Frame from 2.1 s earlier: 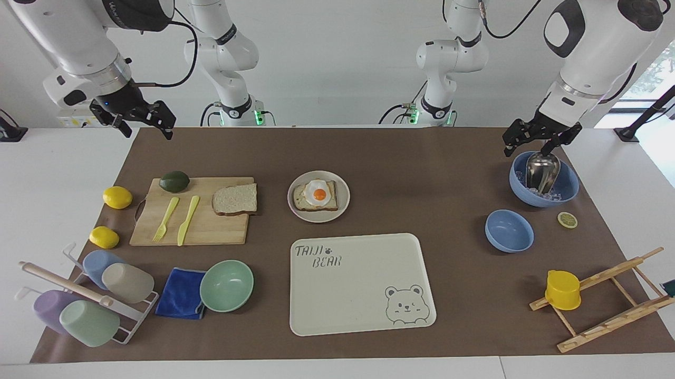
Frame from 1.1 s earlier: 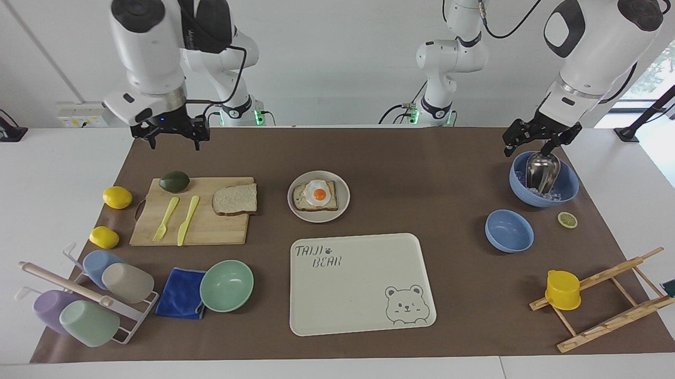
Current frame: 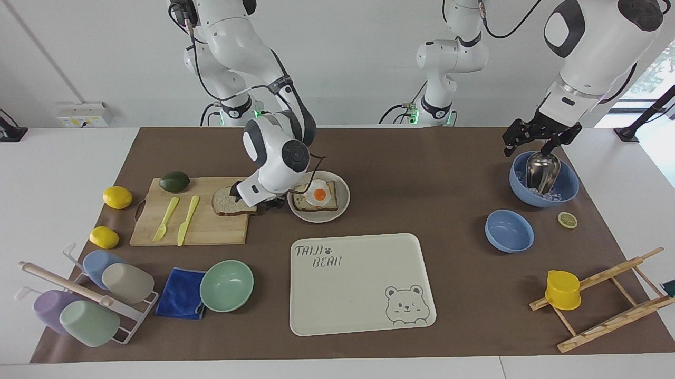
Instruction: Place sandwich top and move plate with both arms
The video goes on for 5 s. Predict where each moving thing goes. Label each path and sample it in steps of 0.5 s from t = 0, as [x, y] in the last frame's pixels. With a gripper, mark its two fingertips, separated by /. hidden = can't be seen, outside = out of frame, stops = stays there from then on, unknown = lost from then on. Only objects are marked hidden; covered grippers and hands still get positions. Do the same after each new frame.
plain bread slice: [235, 199] [235, 199] [235, 199] [235, 199] [232, 200] [255, 193] [286, 188] [302, 192] [310, 193] stops
robot's right gripper: [238, 200]/[265, 207] [240, 195]/[266, 202] [242, 193]/[266, 199] [238, 193]/[259, 198] [243, 194]/[251, 196] [257, 186]/[260, 187] [303, 176]/[306, 176] [318, 180]/[321, 180] [323, 186]/[326, 186] [322, 185]/[337, 187] [309, 186]/[336, 190]

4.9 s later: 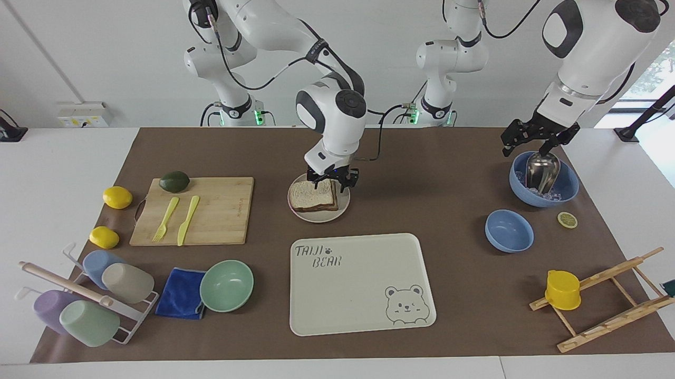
plain bread slice: [311, 193] [311, 193] [311, 193] [311, 193] [311, 193] [311, 193] [311, 193] [311, 193] [310, 190] [315, 195] [330, 206]
round beige plate: [319, 196] [319, 196] [319, 196] [319, 196] [319, 196] [319, 196] [319, 196] [319, 196] [317, 194] [323, 199] [337, 209]
bread slice with egg: [315, 196] [315, 196] [315, 196] [315, 196] [315, 196] [315, 196] [315, 196] [315, 196] [314, 194] [320, 199] [334, 210]
robot's left gripper: [508, 154]/[542, 153] [483, 165]/[515, 163] [415, 187]/[443, 186] [370, 201]/[396, 201] [354, 197]/[380, 198] [343, 194]/[367, 195] [342, 192]/[354, 193] [344, 192]/[349, 193] [345, 192]/[346, 192] [350, 193]/[351, 193] [368, 200]/[369, 200]
robot's right gripper: [316, 187]/[340, 190] [245, 180]/[278, 185] [174, 153]/[210, 158] [149, 139]/[185, 142] [150, 141]/[187, 140] [143, 135]/[180, 136] [141, 134]/[178, 134] [143, 134]/[180, 134] [137, 133]/[175, 133] stops

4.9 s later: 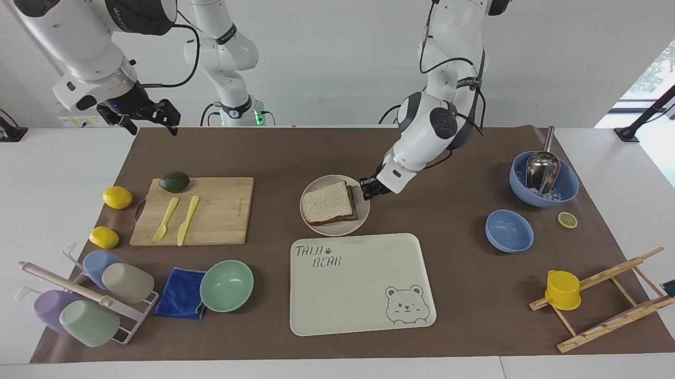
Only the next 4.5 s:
plain bread slice: [327, 202] [350, 233] [358, 269] [360, 276] stops
round beige plate: [334, 205] [357, 234] [364, 269] [366, 277] stops
bread slice with egg: [331, 206] [353, 236] [360, 270] [362, 277] stops
robot's left gripper: [366, 198]/[367, 198] [390, 223]/[391, 223] [394, 256]/[395, 256] [395, 263]/[396, 262] [392, 263]/[405, 259] [438, 257]/[462, 247] [467, 226]/[495, 217] [497, 189]/[526, 184] [494, 141]/[526, 140] [495, 145]/[529, 143]

